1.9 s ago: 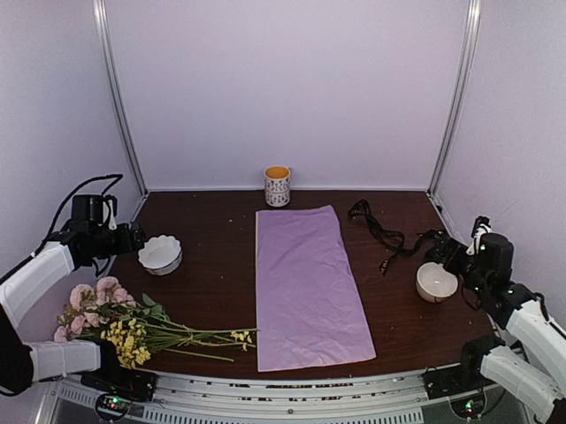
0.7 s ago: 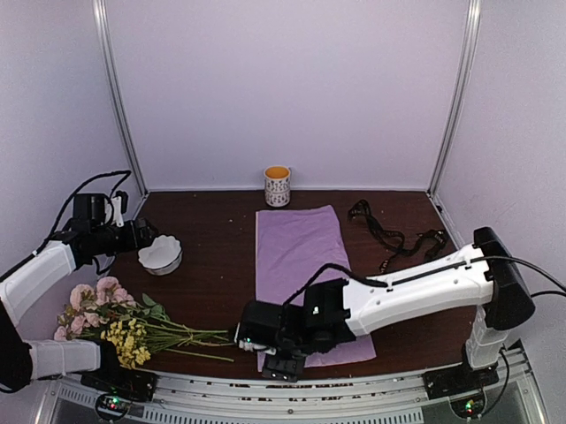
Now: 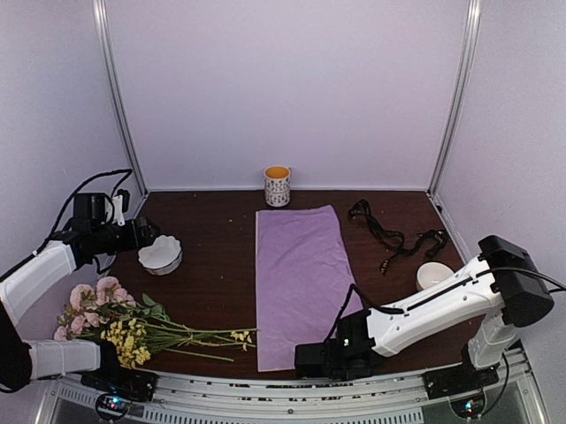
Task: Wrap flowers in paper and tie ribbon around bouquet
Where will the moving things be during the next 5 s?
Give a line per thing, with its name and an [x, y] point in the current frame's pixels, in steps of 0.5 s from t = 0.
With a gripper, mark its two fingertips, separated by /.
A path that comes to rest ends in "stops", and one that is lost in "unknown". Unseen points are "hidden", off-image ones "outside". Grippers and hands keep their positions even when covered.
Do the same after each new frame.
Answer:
pink and purple wrapping paper: [307, 292] [305, 290] [303, 288] [297, 283] [310, 270] [333, 263] [324, 239] [310, 149] [271, 125] [243, 124] [262, 135]
robot's left gripper: [136, 236]/[160, 230] [137, 236]/[160, 230] [137, 236]/[160, 230] [137, 236]/[160, 230] [139, 236]/[161, 231] [205, 240]/[225, 252] [240, 243]/[254, 269] [247, 235]/[254, 290] [205, 219]/[231, 253] [218, 211]/[246, 248] [217, 204]/[219, 206]
robot's right gripper: [354, 360]/[352, 338] [348, 352]/[347, 331] [334, 344]/[336, 323] [319, 321]/[319, 321] [346, 252]/[346, 252] [390, 260]/[390, 260] [366, 206]/[366, 206] [332, 88]/[332, 88] [299, 25]/[299, 25] [282, 17]/[282, 17] [287, 50]/[287, 50]

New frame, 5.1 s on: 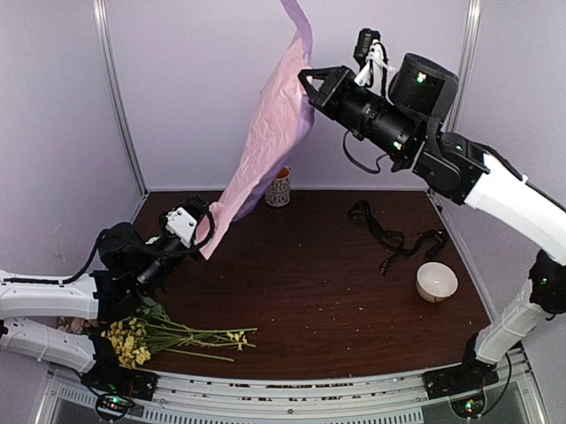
pink and purple wrapping paper: [268, 137] [284, 189] [301, 250] [305, 276] [303, 288] [303, 291] [301, 291] [304, 291] [308, 286] [305, 288] [303, 291]
robot's left gripper: [214, 203]/[214, 204] [226, 242]/[226, 242] [238, 289]/[238, 290] [239, 308]/[239, 309] [234, 273]/[234, 316] [204, 243]/[221, 267] [195, 268]/[217, 282] [190, 252]/[213, 267] [182, 243]/[206, 258] [166, 230]/[192, 244] [130, 228]/[160, 232]
robot's right gripper: [303, 73]/[303, 73] [368, 189]/[368, 189] [383, 273]/[383, 273] [398, 256]/[419, 265] [382, 229]/[414, 229] [396, 259]/[425, 253] [395, 274]/[401, 273] [405, 254]/[405, 254] [409, 254]/[409, 254] [392, 231]/[413, 232] [219, 294]/[227, 282]

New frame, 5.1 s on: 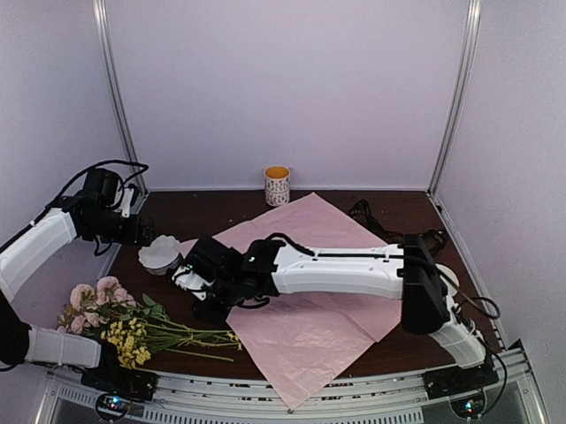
pale peach rose stem: [137, 320] [136, 319] [134, 314] [124, 282] [128, 256] [170, 249] [166, 254] [139, 260] [147, 243] [163, 221] [187, 202]
yellow flower bunch: [149, 341] [149, 339] [147, 331] [136, 302] [136, 279] [163, 273] [163, 280] [158, 296] [157, 302] stops
leafy pink rose stem: [152, 314] [152, 314] [153, 314] [158, 306] [162, 300] stops
robot's left gripper: [126, 234]/[156, 236] [129, 229]/[159, 230] [130, 227]/[159, 228] [124, 221]/[153, 223] [115, 207]/[144, 208] [121, 223]/[148, 217] [132, 244]/[156, 233] [145, 233]/[146, 232] [141, 213]/[142, 213] [169, 185]/[170, 185] [201, 173]/[201, 173]
robot's right gripper: [199, 314]/[205, 304] [205, 334]/[210, 326] [212, 340]/[213, 337] [188, 319]/[189, 318] [195, 303]/[196, 302] [205, 298]/[206, 297] [207, 304]/[208, 304] [202, 308]/[205, 305] [180, 313]/[196, 297] [174, 279]/[196, 264] [200, 280]/[207, 274]

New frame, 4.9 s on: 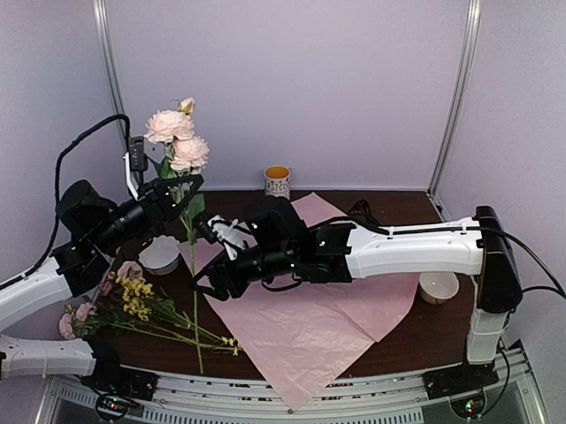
pale peach rose stem: [185, 203] [197, 200] [203, 184] [239, 198] [272, 221] [295, 249] [306, 266] stops
yellow flower bunch: [157, 306] [157, 306] [157, 306] [157, 306] [157, 306] [157, 306] [157, 306] [157, 308] [144, 263] [200, 213] [216, 199]
robot's left gripper: [200, 176]/[201, 177] [213, 171]/[213, 171] [219, 156]/[219, 157] [244, 160]/[244, 161] [194, 183]/[218, 181] [148, 264]/[171, 257] [133, 291]/[164, 277] [145, 293]/[147, 292] [128, 238]/[129, 237] [185, 180]/[186, 180] [195, 172]/[203, 171]
robot's right gripper: [191, 284]/[205, 271] [202, 273]/[213, 264] [225, 254]/[238, 236] [225, 255]/[225, 254] [275, 237]/[276, 237] [297, 268]/[309, 269] [298, 256]/[315, 257] [295, 256]/[311, 256] [281, 248]/[297, 247] [204, 245]/[228, 229] [221, 239]/[222, 238]

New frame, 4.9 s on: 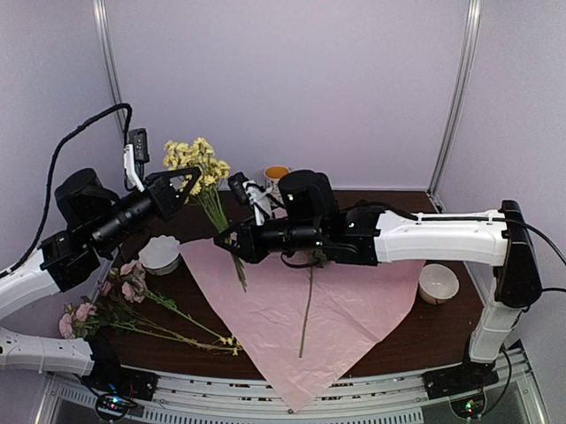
yellow flower bunch: [207, 196] [277, 217] [292, 252] [296, 267] stops
leafy pink rose stem: [162, 300] [162, 300] [162, 300] [160, 306] [154, 277] [159, 225] [196, 190] [250, 189] [300, 245] [298, 269] [298, 269]
thin mauve flower stem: [150, 320] [150, 320] [150, 320] [146, 326] [140, 330] [135, 329] [135, 329] [135, 329] [135, 329] [136, 329] [140, 325]
pink rose stem: [122, 328] [122, 328] [122, 328] [119, 335] [116, 342] stops
small yellow sprig: [229, 345] [229, 345] [229, 345] [216, 360] [209, 359] [210, 344] stops
robot's left gripper: [197, 170]/[199, 170] [167, 217]/[198, 211] [145, 285]/[169, 275] [146, 303]/[162, 294] [135, 274]/[136, 274] [158, 205]/[159, 205] [199, 179]/[199, 178] [173, 188]/[194, 178] [134, 275]/[159, 267] [121, 310]/[139, 301] [135, 318]/[136, 317]
robot's right gripper: [216, 240]/[220, 238] [280, 250]/[281, 250] [290, 271]/[309, 271] [291, 266]/[311, 265] [288, 262]/[308, 260] [227, 259]/[244, 247] [196, 267]/[212, 251] [255, 238]/[256, 238] [294, 268]/[310, 269] [303, 257]/[325, 258] [311, 261]/[333, 260]

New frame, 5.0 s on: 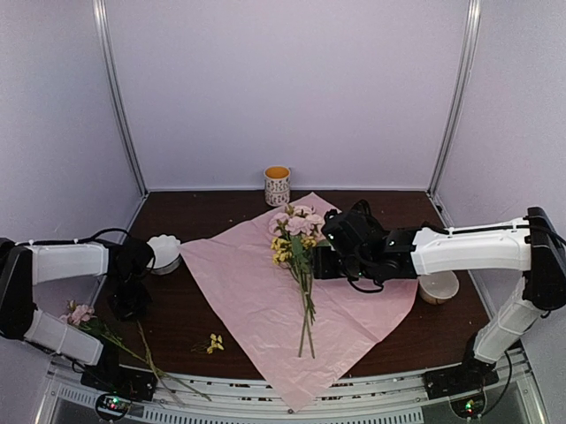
thin mauve flower stem: [140, 329] [136, 259] [156, 218] [215, 221] [274, 225] [278, 256] [279, 272] stops
pink rose stem: [115, 343] [115, 343] [115, 343] [115, 343] [115, 343] [115, 343] [116, 342] [121, 327] [124, 300] [199, 265] [272, 234]
robot's left gripper: [134, 319]/[137, 317] [112, 260]/[112, 260] [162, 186]/[162, 186] [201, 176]/[202, 176] [144, 237]/[180, 227] [100, 313]/[132, 298] [100, 343]/[124, 326] [130, 334]/[130, 333] [108, 286]/[108, 285] [162, 205]/[163, 204] [269, 232]/[270, 232]
robot's right gripper: [311, 261]/[333, 260] [303, 259]/[325, 255] [219, 242]/[235, 231] [216, 240]/[216, 239] [277, 262]/[278, 262] [292, 274]/[309, 272] [303, 264]/[320, 261] [308, 259]/[325, 256] [308, 256]/[325, 252] [299, 243]/[316, 239] [320, 253]/[336, 251]

